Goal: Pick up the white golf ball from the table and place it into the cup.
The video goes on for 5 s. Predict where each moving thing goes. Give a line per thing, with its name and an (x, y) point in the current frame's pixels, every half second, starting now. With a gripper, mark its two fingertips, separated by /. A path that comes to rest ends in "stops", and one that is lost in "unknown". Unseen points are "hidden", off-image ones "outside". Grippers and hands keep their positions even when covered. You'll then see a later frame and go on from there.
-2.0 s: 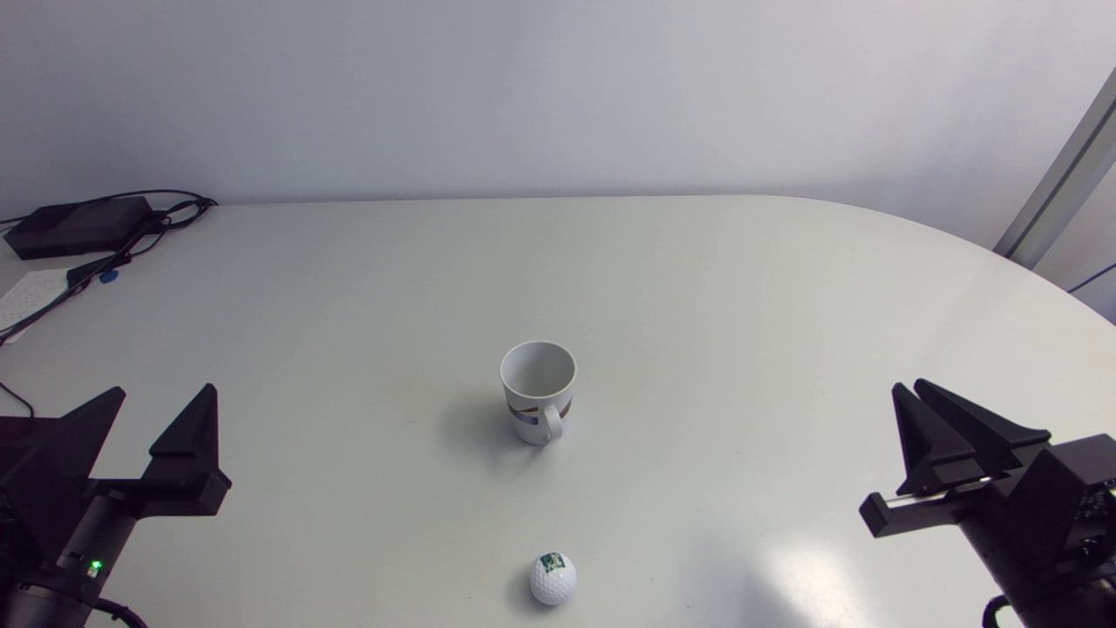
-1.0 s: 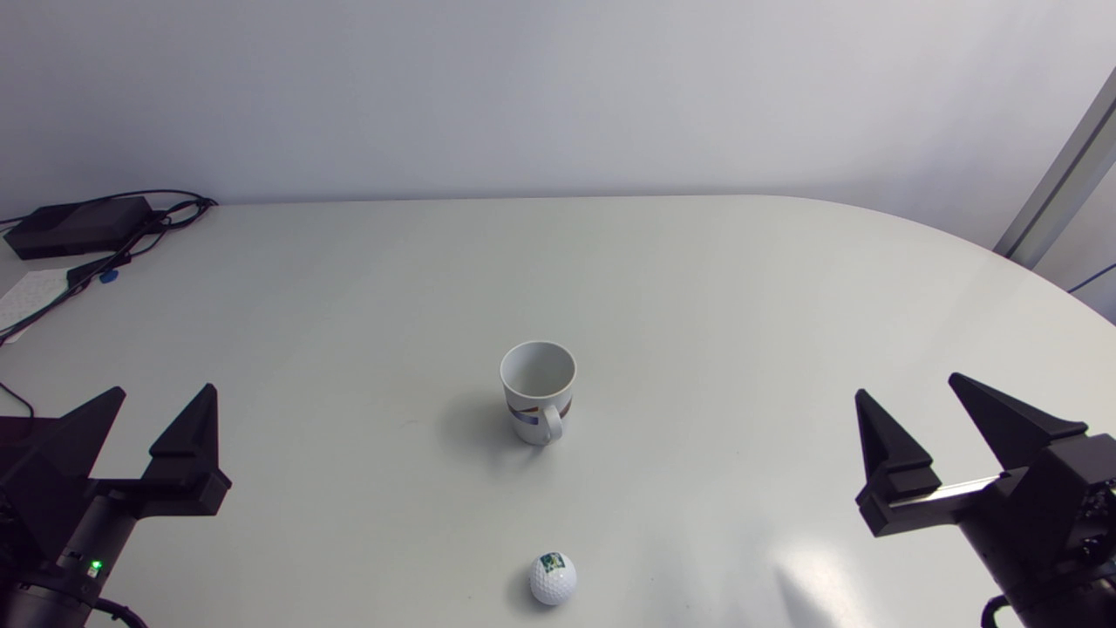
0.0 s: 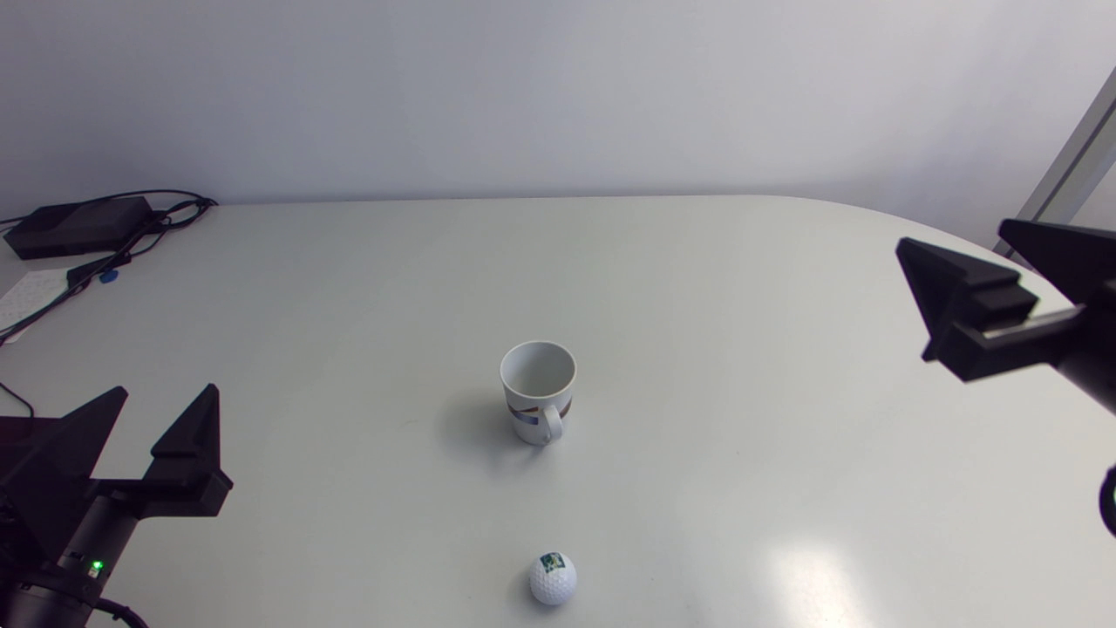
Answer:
robot's right gripper: (887, 255)/(998, 235) (758, 302)/(828, 293) (722, 396)/(770, 370) (712, 513)/(717, 440) (672, 575)/(659, 480) (638, 612)/(619, 519) (592, 605)/(579, 512) (565, 622)/(557, 525) outside/(582, 556) outside/(571, 543) outside/(565, 543)

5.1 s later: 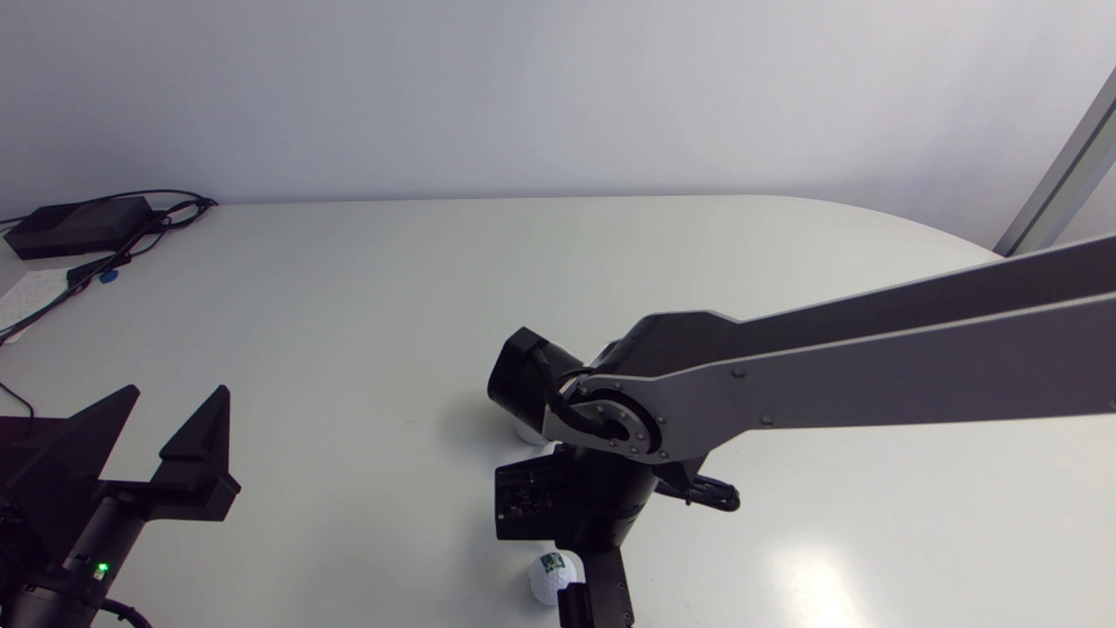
robot's right gripper: outside/(562, 541) outside/(559, 540) outside/(557, 544) outside/(547, 541) outside/(547, 542) outside/(544, 551) (550, 618)/(545, 558) (550, 612)/(545, 562) (547, 613)/(543, 567) (549, 612)/(545, 566) (547, 605)/(545, 557)

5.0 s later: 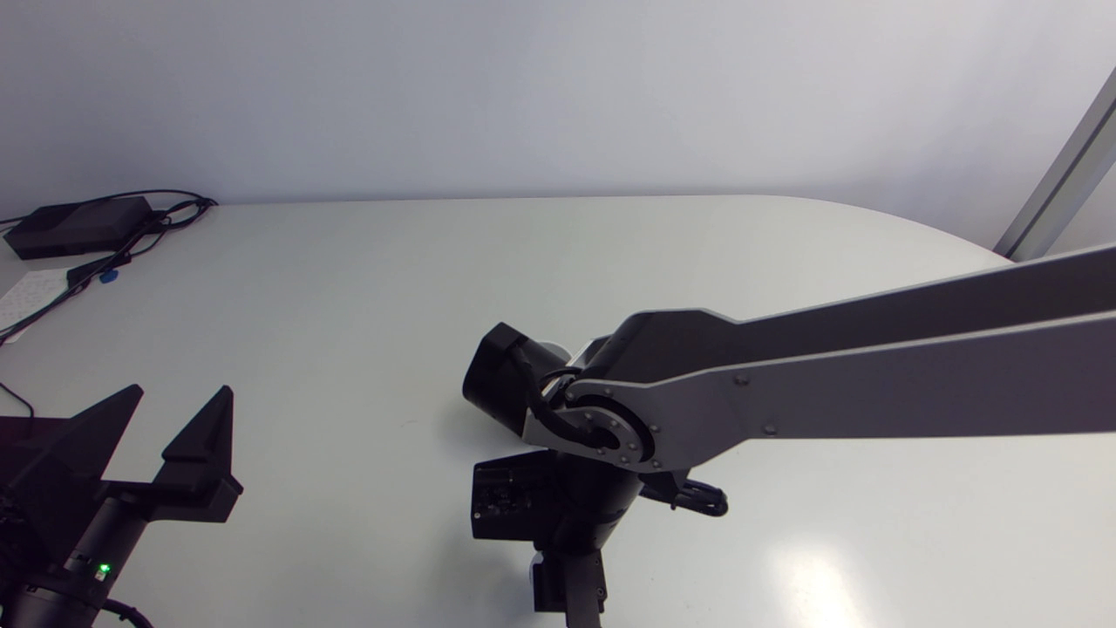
white golf ball: (555, 562) hidden hidden hidden hidden hidden (534, 412) stops
robot's right gripper: (547, 605)/(545, 557) (571, 519)/(574, 474) (536, 425)/(544, 389) (528, 374)/(538, 344) (520, 395)/(531, 360) (521, 411)/(537, 358) (556, 371)/(584, 308) (651, 378)/(689, 327) (761, 322)/(827, 293) (825, 344)/(908, 325) (877, 374)/(977, 362)

